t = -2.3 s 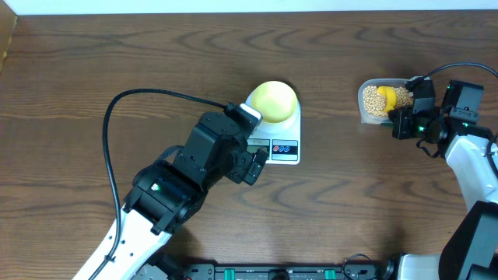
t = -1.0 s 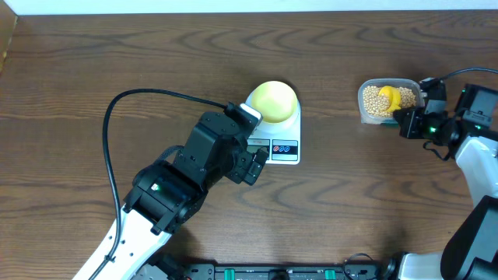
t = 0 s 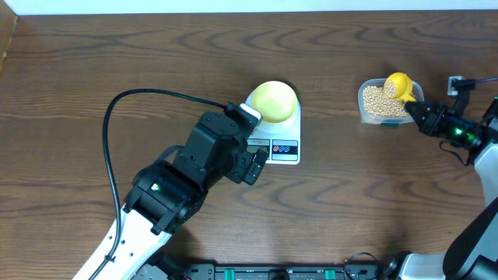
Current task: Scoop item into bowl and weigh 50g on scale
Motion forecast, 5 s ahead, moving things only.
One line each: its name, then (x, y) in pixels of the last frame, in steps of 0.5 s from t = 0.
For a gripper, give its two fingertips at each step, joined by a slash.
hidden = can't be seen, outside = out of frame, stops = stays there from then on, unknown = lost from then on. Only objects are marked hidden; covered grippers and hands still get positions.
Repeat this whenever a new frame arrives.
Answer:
yellow measuring scoop: (399, 88) (367, 80) (328, 75) (295, 79) (278, 84) (275, 84) (289, 82) (314, 78) (338, 75) hidden hidden
robot's right gripper: (407, 104)/(407, 104) (378, 90)/(378, 90) (339, 87)/(339, 87) (304, 94)/(304, 94) (291, 99)/(291, 99) (291, 98)/(291, 98) (293, 97)/(293, 97) (298, 91)/(298, 91) (351, 94)/(351, 94) (380, 105)/(380, 105) (403, 115)/(403, 115)

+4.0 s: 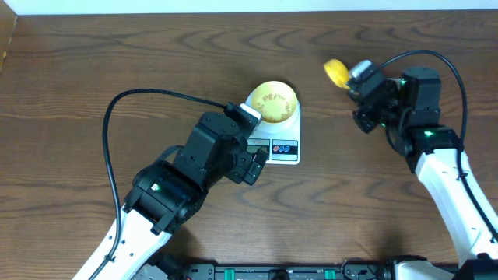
yellow measuring scoop: (338, 75) hidden hidden hidden (388, 98) (392, 98) (387, 99) (389, 98) (400, 97) (397, 90) (363, 77)
robot's right gripper: (351, 94)/(351, 94) (380, 105)/(380, 105) (403, 115)/(403, 115) (396, 118)/(396, 118) (388, 113)/(388, 113) (396, 113)/(396, 113) (387, 116)/(387, 116) (393, 115)/(393, 115) (407, 113)/(407, 113) (406, 106)/(406, 106) (371, 93)/(371, 93)

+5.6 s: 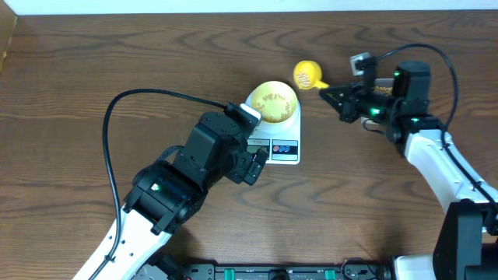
yellow measuring scoop: (310, 76) (284, 83) (276, 87) (274, 84) (283, 76) (305, 69) (327, 61) (342, 56) (343, 56) (348, 58) (356, 61)
robot's right gripper: (319, 92)/(319, 92) (295, 99)/(295, 99) (291, 100)/(291, 100) (292, 99)/(292, 99) (304, 80)/(304, 80) (342, 72)/(342, 72) (350, 74)/(350, 74) (350, 74)/(350, 74) (351, 74)/(351, 74) (355, 71)/(355, 71) (359, 78)/(359, 78)

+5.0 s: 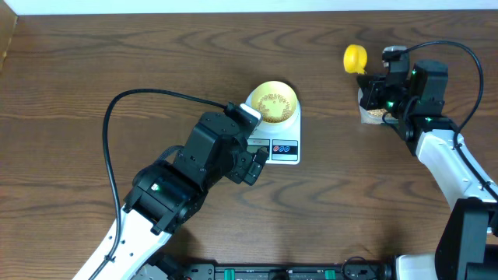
yellow measuring scoop: (356, 61) (374, 75) (393, 89) (402, 97) (405, 100) (401, 100) (393, 99) (389, 97) (385, 95) (380, 97) (376, 99)
robot's right gripper: (359, 78)/(359, 78) (378, 85)/(378, 85) (398, 108)/(398, 108) (398, 112)/(398, 112) (405, 117)/(405, 117) (397, 114)/(397, 114) (392, 115)/(392, 115) (384, 113)/(384, 113) (379, 113)/(379, 113) (373, 113)/(373, 113) (370, 117)/(370, 117)

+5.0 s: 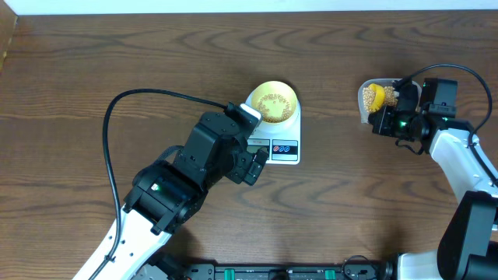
yellow measuring scoop: (376, 99) (380, 100) (390, 99) (387, 91) (386, 79) (367, 69) (339, 67) (312, 72) (286, 76) (283, 82) (282, 86)
robot's right gripper: (370, 117)/(370, 117) (377, 117)/(377, 117) (388, 115)/(388, 115) (389, 108)/(389, 108) (388, 96)/(388, 96) (368, 86)/(368, 86) (334, 79)/(334, 79) (304, 86)/(304, 86) (294, 92)/(294, 92) (294, 95)/(294, 95) (294, 100)/(294, 100)

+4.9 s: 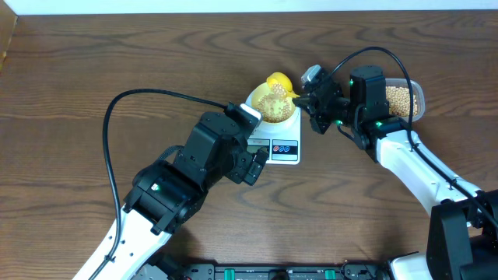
yellow measuring scoop: (282, 86) (282, 86) (282, 86) (288, 77) (315, 61) (357, 55) (384, 60) (391, 84) (391, 97) (396, 96) (397, 96)
robot's right gripper: (294, 100)/(294, 100) (294, 100)/(294, 100) (295, 99)/(295, 99) (303, 95)/(303, 95) (328, 65)/(328, 65) (360, 67)/(360, 67) (394, 82)/(394, 82) (394, 103)/(394, 103) (389, 111)/(389, 111) (397, 113)/(397, 113) (396, 113)/(396, 113)

